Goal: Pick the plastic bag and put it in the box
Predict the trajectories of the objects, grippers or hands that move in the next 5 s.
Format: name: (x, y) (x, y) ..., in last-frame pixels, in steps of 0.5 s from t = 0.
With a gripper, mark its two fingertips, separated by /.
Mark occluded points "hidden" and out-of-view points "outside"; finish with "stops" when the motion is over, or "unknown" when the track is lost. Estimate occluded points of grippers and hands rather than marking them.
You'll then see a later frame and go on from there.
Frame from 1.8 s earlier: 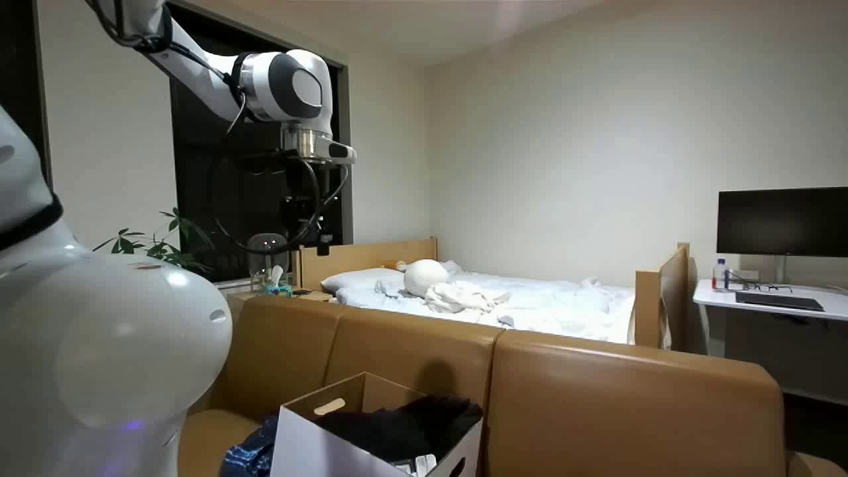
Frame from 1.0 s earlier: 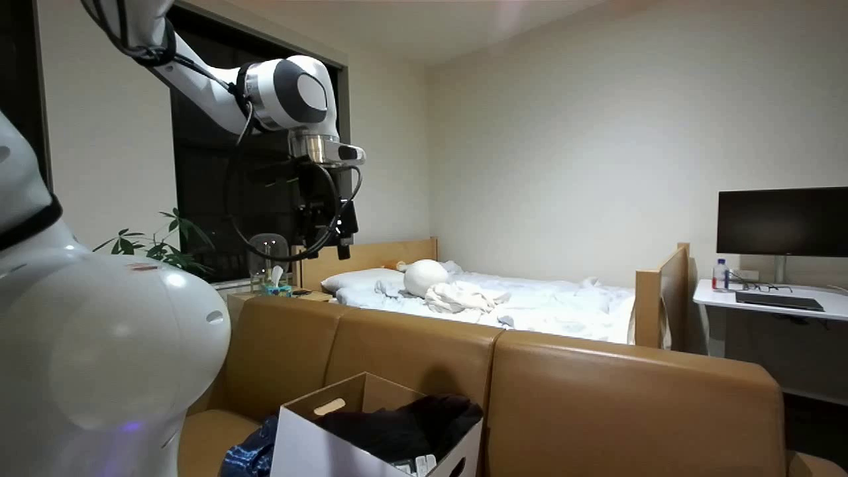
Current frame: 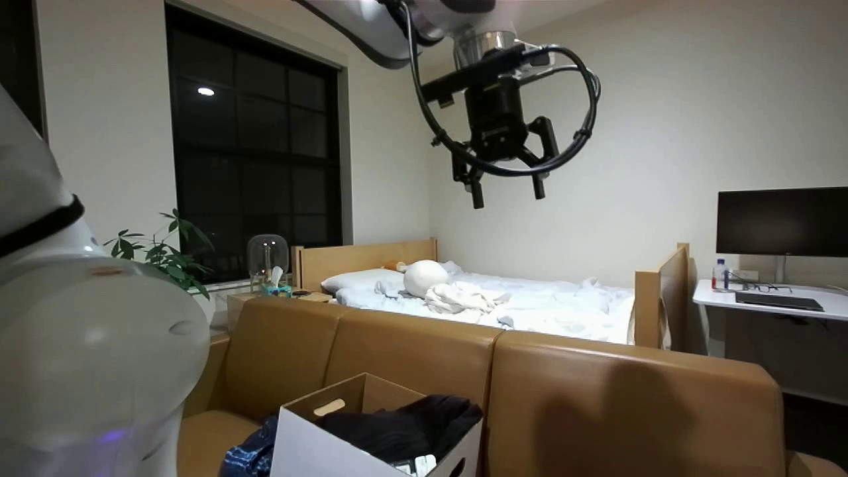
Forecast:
gripper: (537, 198)/(481, 208) (555, 235)/(506, 236) (556, 233)/(507, 234) (598, 310)/(548, 298) (673, 404)/(614, 371) (671, 410)/(613, 376) (641, 476)/(590, 447) outside outside outside outside

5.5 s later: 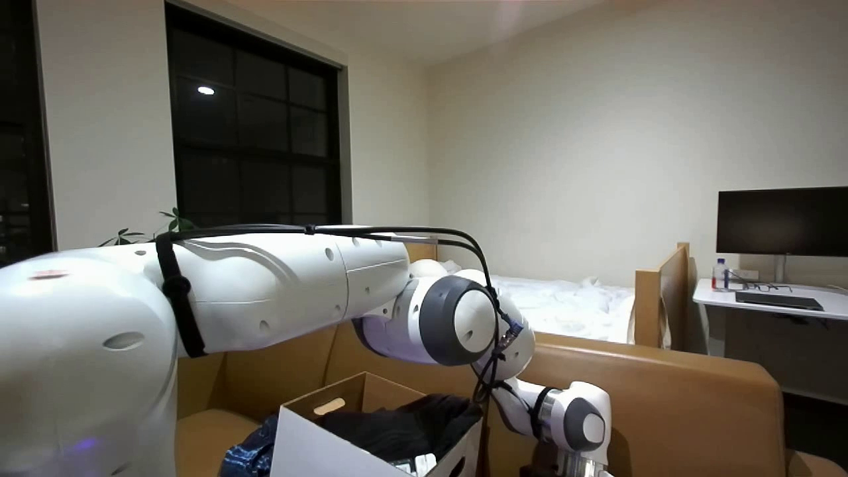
clear plastic bag with red zipper: hidden hidden hidden hidden hidden (646, 447) (587, 404) (505, 360) (432, 319) (441, 317) (470, 344)
gripper: outside outside outside outside outside outside (599, 413)/(595, 414) (519, 348)/(516, 350) (449, 311)/(446, 312) (459, 312)/(456, 313) (489, 340)/(486, 341)

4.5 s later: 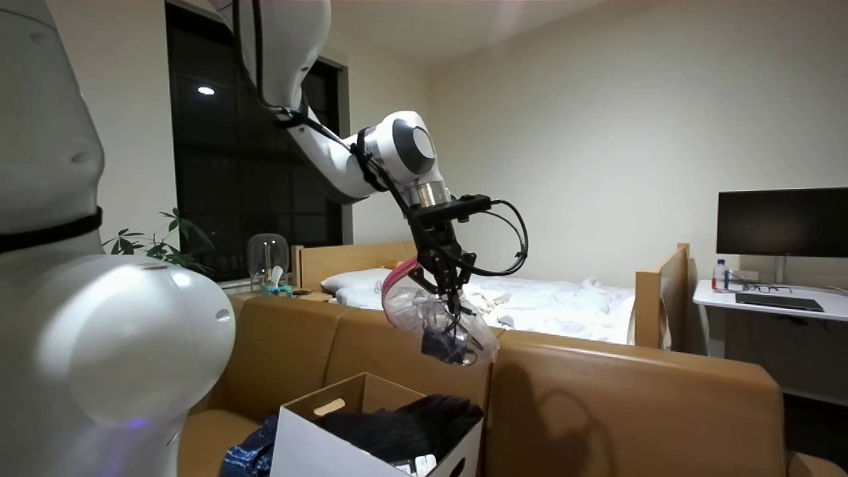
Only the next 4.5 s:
clear plastic bag with red zipper: (439, 315) (468, 343) (474, 352) (476, 357) (460, 326) (412, 315) (390, 368) (386, 423) stops
gripper: (457, 311)/(455, 312) (487, 338)/(484, 339) (496, 346)/(493, 346) (495, 349)/(492, 349) (473, 313)/(471, 313) (419, 297)/(418, 298) (400, 345)/(398, 345) (413, 343)/(411, 340) (454, 309)/(446, 306) (473, 302)/(462, 304)

